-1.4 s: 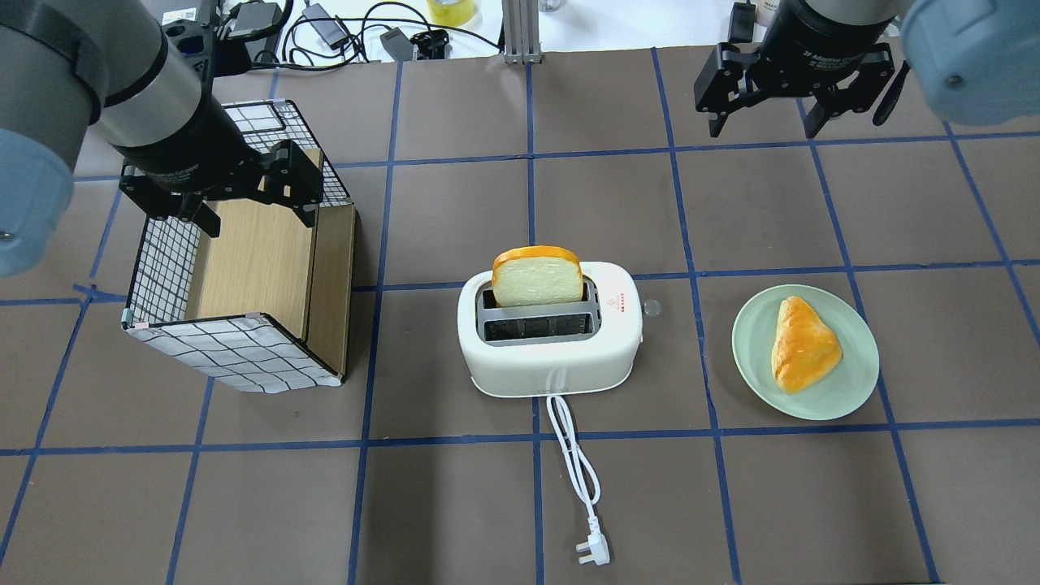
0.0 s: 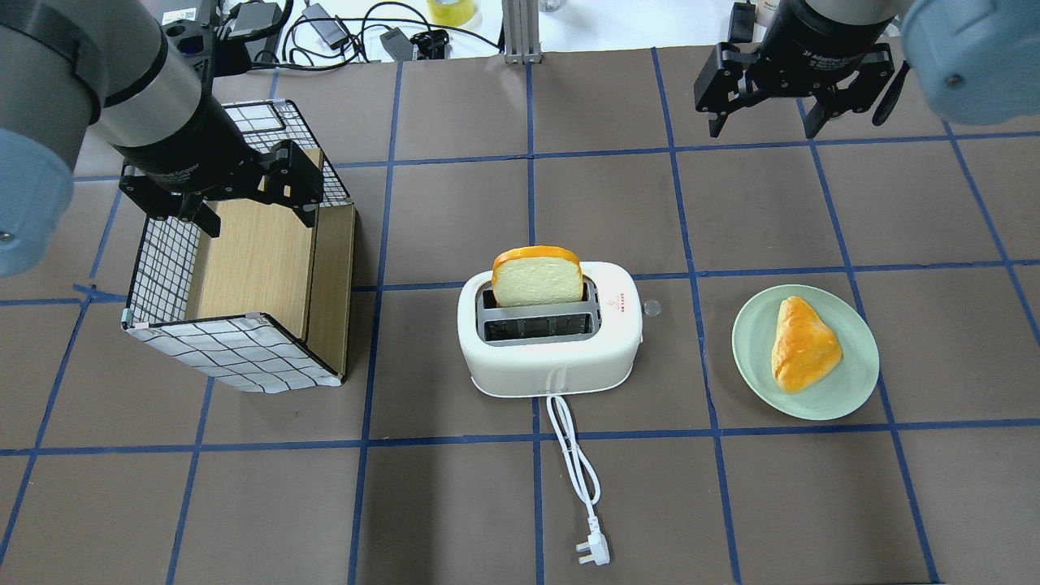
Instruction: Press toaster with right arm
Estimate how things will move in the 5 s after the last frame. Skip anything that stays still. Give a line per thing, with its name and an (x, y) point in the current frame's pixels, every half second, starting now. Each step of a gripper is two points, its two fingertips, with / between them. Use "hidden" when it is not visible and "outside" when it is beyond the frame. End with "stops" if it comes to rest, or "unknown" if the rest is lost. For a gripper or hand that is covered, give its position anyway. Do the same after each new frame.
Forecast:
robot's right gripper: (716, 133)/(803, 134) (716, 135)/(803, 136) (716, 132)/(803, 134) (707, 144)/(772, 148) (661, 192)/(664, 194) (643, 249)/(643, 249) (650, 278)/(650, 278) (650, 301)/(650, 301) (655, 316)/(655, 316) (653, 322)/(653, 323) (666, 302)/(666, 302)

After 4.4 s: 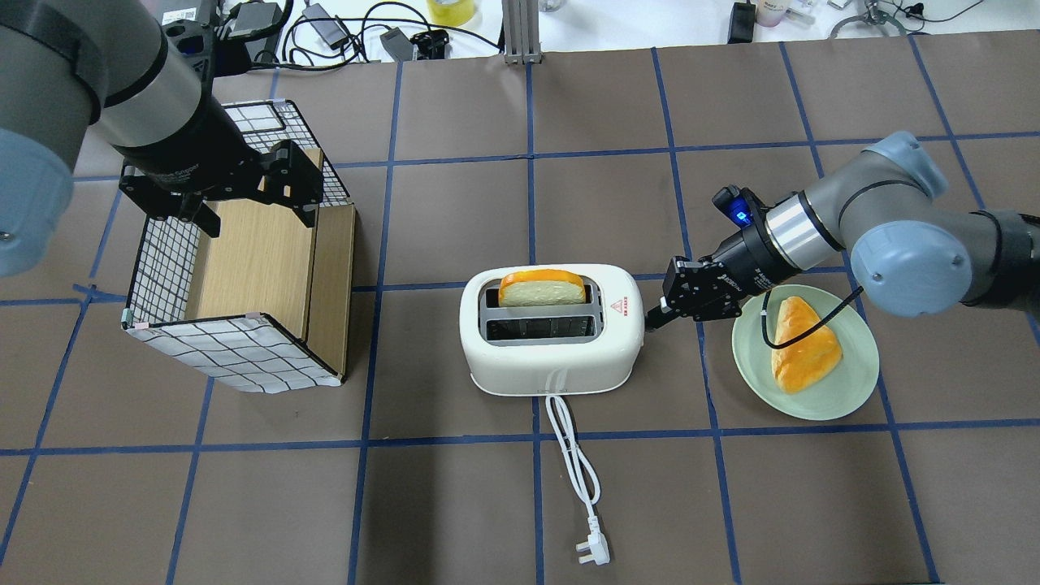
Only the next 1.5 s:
robot's right gripper: (653, 322)/(653, 322) (662, 308)/(662, 308) (702, 256)/(702, 256) (757, 191)/(757, 191)

